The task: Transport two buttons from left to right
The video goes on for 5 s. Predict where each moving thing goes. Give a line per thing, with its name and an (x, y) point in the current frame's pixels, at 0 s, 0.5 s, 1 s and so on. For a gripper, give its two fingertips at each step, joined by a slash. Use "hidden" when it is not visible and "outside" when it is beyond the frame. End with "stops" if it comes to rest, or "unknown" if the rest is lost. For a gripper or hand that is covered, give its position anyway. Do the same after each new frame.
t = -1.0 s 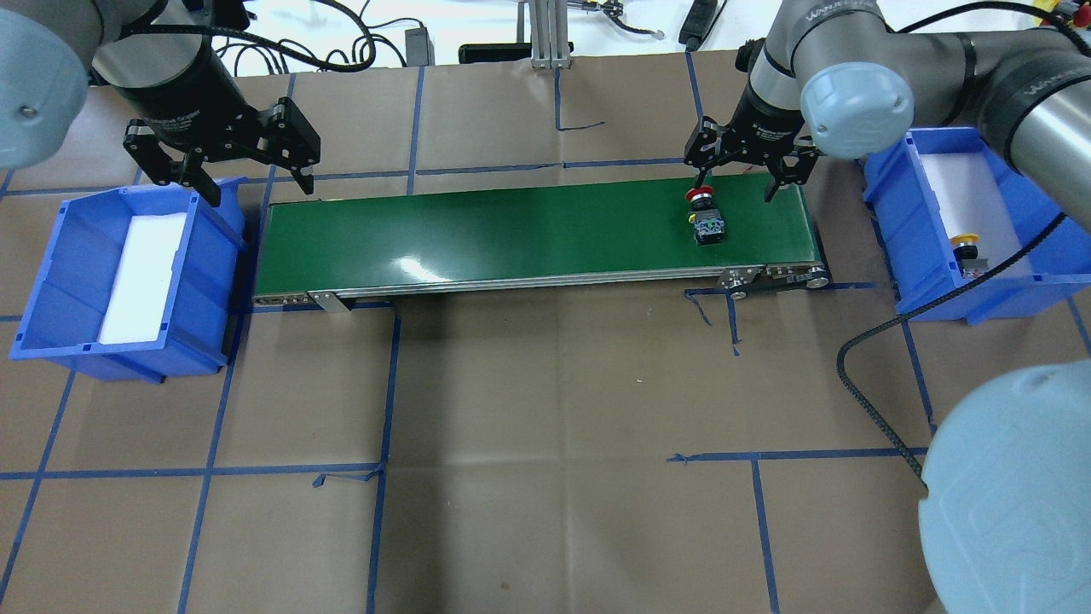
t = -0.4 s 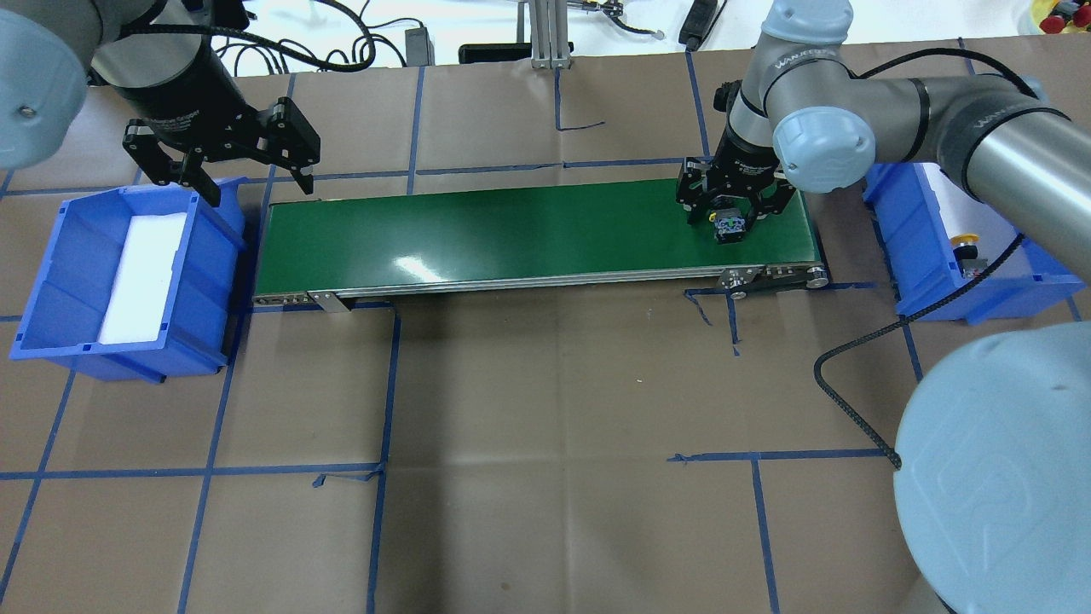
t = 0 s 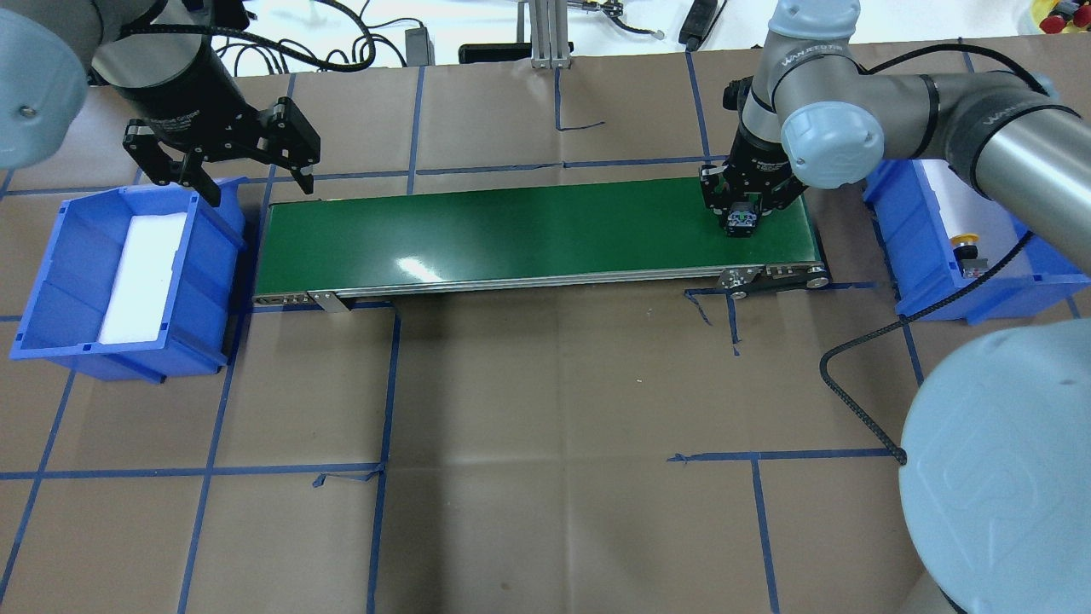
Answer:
red-capped push button: (742, 211) (846, 154) (977, 120) (1023, 134) (990, 159) (958, 175) (951, 181) (944, 187) stops
robot's right gripper: (726, 219)/(753, 220) (796, 173)/(826, 173) (965, 114)/(1000, 109) (1018, 143)/(1049, 139) (968, 164)/(996, 160) (942, 184)/(968, 180) (937, 193)/(963, 189) (936, 178)/(993, 168) (975, 130)/(1044, 116) (958, 68)/(1042, 50) (783, 88)/(871, 87)

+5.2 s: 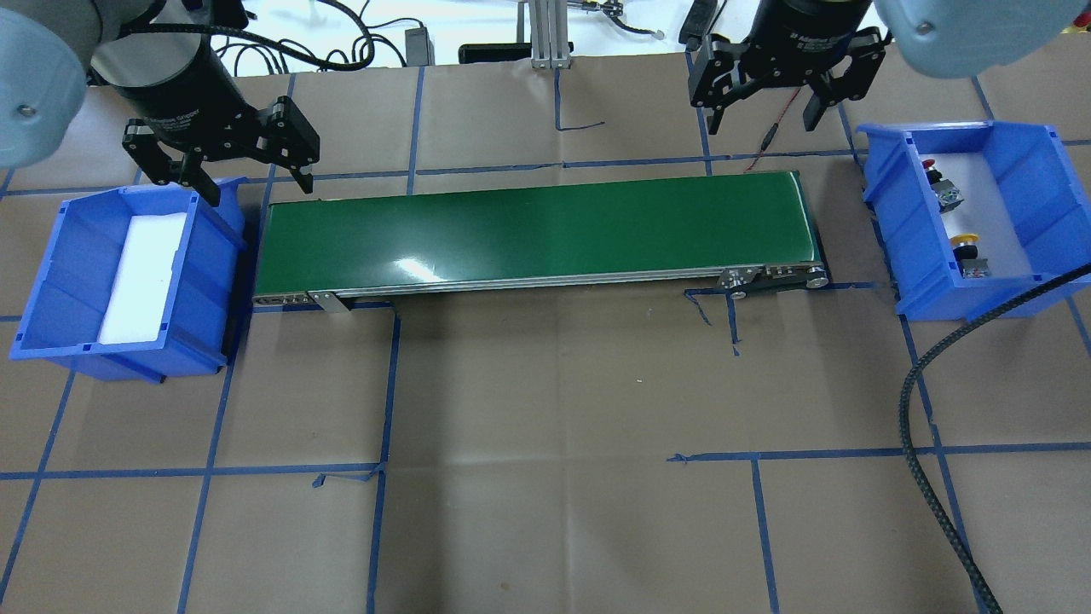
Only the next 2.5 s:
robot's right gripper: (719, 126)/(808, 123) (717, 174)/(810, 168) (737, 218)/(830, 213) stops

